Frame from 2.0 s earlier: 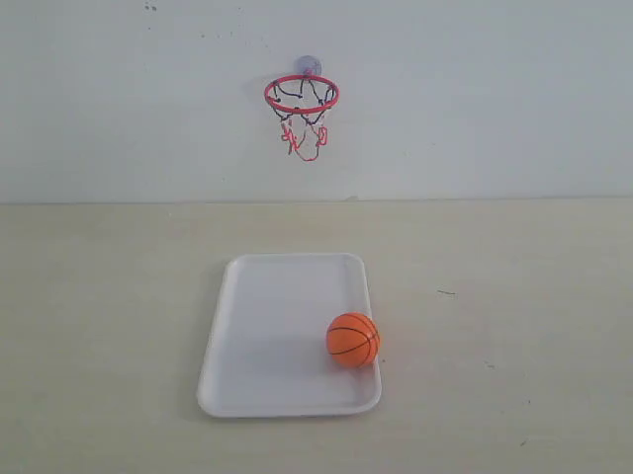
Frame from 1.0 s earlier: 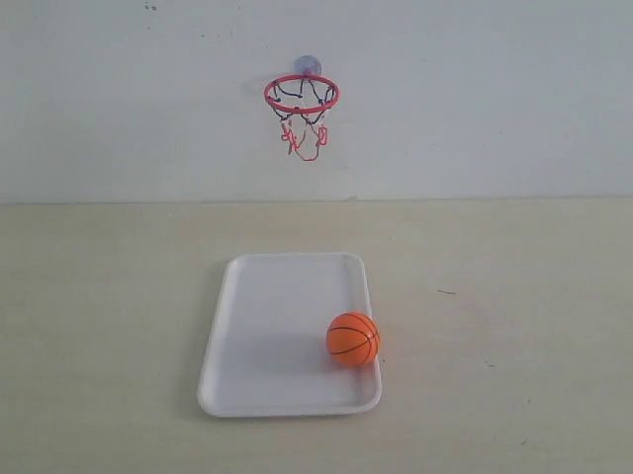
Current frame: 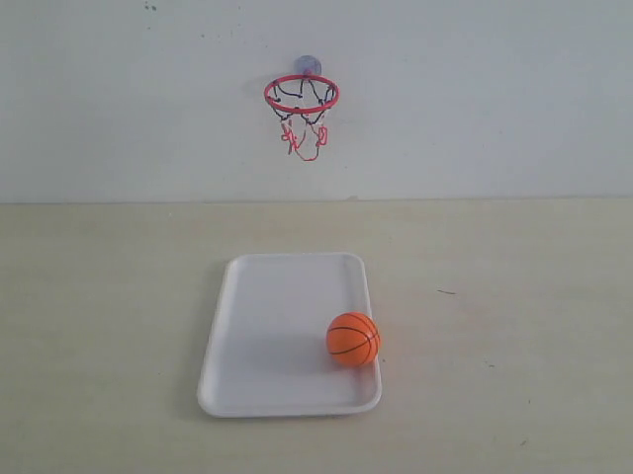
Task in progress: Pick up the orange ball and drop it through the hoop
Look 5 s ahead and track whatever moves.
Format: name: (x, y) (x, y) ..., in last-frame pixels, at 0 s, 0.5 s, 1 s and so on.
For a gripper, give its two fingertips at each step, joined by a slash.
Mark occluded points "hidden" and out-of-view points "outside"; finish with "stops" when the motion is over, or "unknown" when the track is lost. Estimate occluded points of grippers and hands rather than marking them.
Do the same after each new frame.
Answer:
small orange basketball: (353, 340) (353, 340) (353, 340) (353, 340) (353, 340) (353, 340) (354, 340) (354, 341) (352, 339) (345, 334) (333, 264)
robot's right gripper: outside outside outside outside (416, 289)/(417, 288) (350, 322)/(402, 295) (315, 317)/(368, 294) (330, 345)/(382, 320) (332, 349)/(379, 328) (327, 338)/(366, 324) (317, 272)/(353, 254)

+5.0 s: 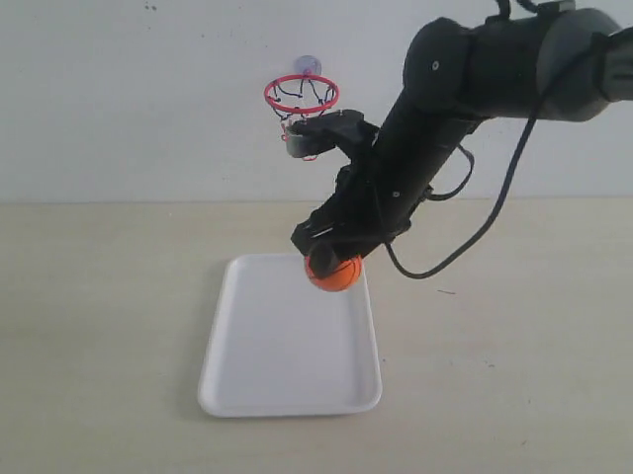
small orange basketball: (333, 264) (413, 173) (373, 95) (360, 82) (346, 49) (322, 47) (317, 56) (295, 82) (235, 134) (175, 186) (122, 226)
robot's right gripper: (317, 272)/(353, 254) (398, 183)/(435, 163) (358, 92)/(393, 97) (340, 83)/(370, 86) (344, 21)/(371, 33) (300, 53)/(329, 60) (298, 53)/(330, 59) (303, 57)/(343, 68) (310, 58)/(339, 68) (337, 64)/(337, 65) (420, 65)/(420, 66)

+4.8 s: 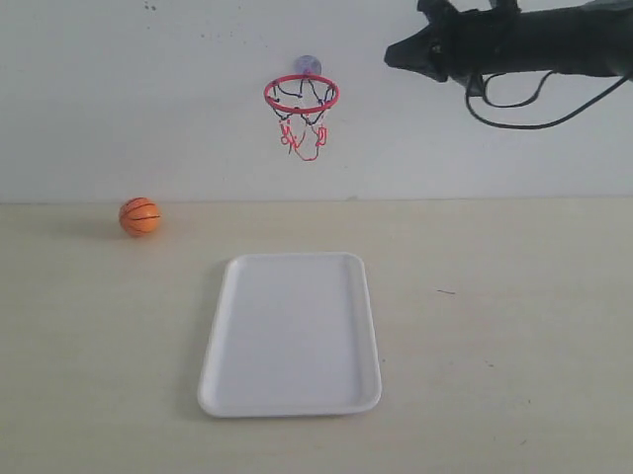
small orange basketball: (139, 217) (95, 239) (51, 261) (28, 277) hidden hidden hidden (0, 374) (31, 368) (25, 391) (17, 387)
robot's right gripper: (384, 59)/(385, 59) (468, 74)/(468, 75) (503, 240)/(503, 241) (503, 290)/(503, 290) (567, 239)/(567, 239) outside outside outside outside outside outside

